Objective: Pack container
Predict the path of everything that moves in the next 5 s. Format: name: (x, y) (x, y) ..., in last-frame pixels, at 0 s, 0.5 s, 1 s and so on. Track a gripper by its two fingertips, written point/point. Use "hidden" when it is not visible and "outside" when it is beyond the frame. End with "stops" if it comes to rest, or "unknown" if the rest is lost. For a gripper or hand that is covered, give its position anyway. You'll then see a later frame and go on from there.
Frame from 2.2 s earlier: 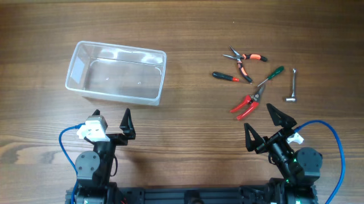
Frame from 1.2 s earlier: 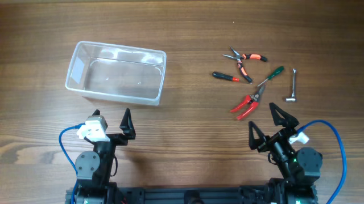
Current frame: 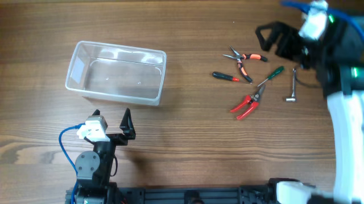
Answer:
clear plastic container: (117, 73) (117, 73) (117, 73) (119, 74) (140, 77) (158, 79) (164, 78) stops
robot's right gripper: (257, 27)/(282, 37) (222, 38)/(248, 39) (153, 65)/(176, 63) (157, 75)/(168, 77) (192, 86)/(202, 86) (205, 77)/(217, 75) (240, 23)/(275, 27) (261, 88)/(279, 104) (240, 115)/(251, 127) (242, 116)/(250, 126) (243, 112)/(244, 114)

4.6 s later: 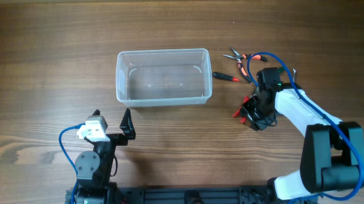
red-handled shears: (248, 105) (246, 96) (193, 45) (180, 68) (175, 78) stops
silver socket wrench: (292, 86) (292, 86) (292, 86) (292, 86) (292, 86) (292, 86) (292, 86) (292, 86) (292, 86) (286, 88) (280, 69)
green screwdriver: (272, 76) (271, 74) hidden (268, 69) stops
robot's right gripper: (242, 117)/(250, 126) (243, 109)/(244, 109) (196, 58)/(198, 58) (183, 72)/(183, 71) (181, 54)/(200, 38) (288, 62)/(312, 76) (280, 83)/(297, 89) (289, 87)/(302, 91) (290, 88)/(297, 90) (290, 91)/(291, 91) (281, 74)/(281, 74)

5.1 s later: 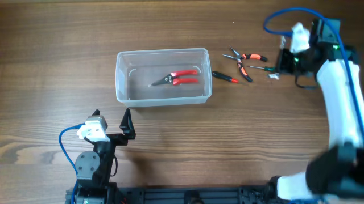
silver socket wrench: (279, 59) (167, 65) (151, 88) stops
green screwdriver: (268, 69) (268, 69) (268, 69) hidden (268, 69) (268, 69) (268, 69) (268, 69) (268, 71) (267, 77) (269, 84)
robot's right gripper: (274, 60)/(275, 60) (167, 68)/(167, 68) (152, 89)/(154, 75) (209, 18)/(236, 4) (267, 48)/(283, 55) (271, 56)/(280, 69) (277, 59)/(280, 71) (275, 64)/(277, 74) (274, 70)/(276, 76) (273, 76)/(276, 85) (275, 81)/(277, 85)

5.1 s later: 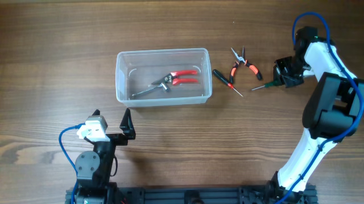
green screwdriver: (269, 85) (274, 34) hidden hidden (183, 95) stops
orange and black pliers: (245, 65) (245, 65) hidden (245, 65) (245, 65) (244, 65) (244, 65) (245, 63) (256, 53) (163, 36) (148, 69)
robot's right gripper: (275, 81)/(277, 84) (276, 18)/(279, 20) (156, 59)/(157, 53) (176, 89)/(176, 78) (182, 49)/(202, 27) (255, 45)/(272, 43) (246, 72)/(258, 69) (252, 71)/(253, 71) (266, 60)/(267, 60) (173, 40)/(174, 38) (156, 62)/(156, 61)

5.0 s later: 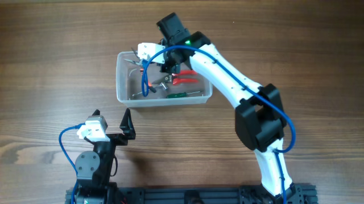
orange and black pliers: (148, 69) (149, 73) (149, 77) (149, 81) stops
black and red screwdriver: hidden hidden hidden (225, 83) (225, 83) (232, 79) (237, 66) (234, 53) (197, 69) (161, 84) (161, 84)
robot's right gripper: (156, 62)/(156, 61) (153, 70)/(159, 55) (238, 20)/(260, 16) (222, 77)/(234, 74) (220, 81)/(230, 77) (229, 81)/(238, 77) (238, 82)/(240, 81) (227, 28)/(230, 27) (154, 73)/(154, 70) (157, 86)/(168, 63) (162, 39)/(192, 4)

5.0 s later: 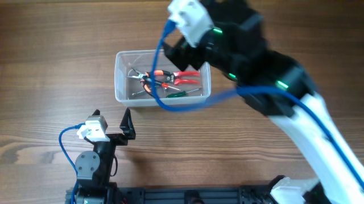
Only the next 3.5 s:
robot's right gripper: (162, 39)/(192, 4) (211, 35)/(252, 4) (295, 76)/(349, 61) (248, 100)/(282, 87) (243, 113)/(274, 100) (240, 117)/(269, 104) stops

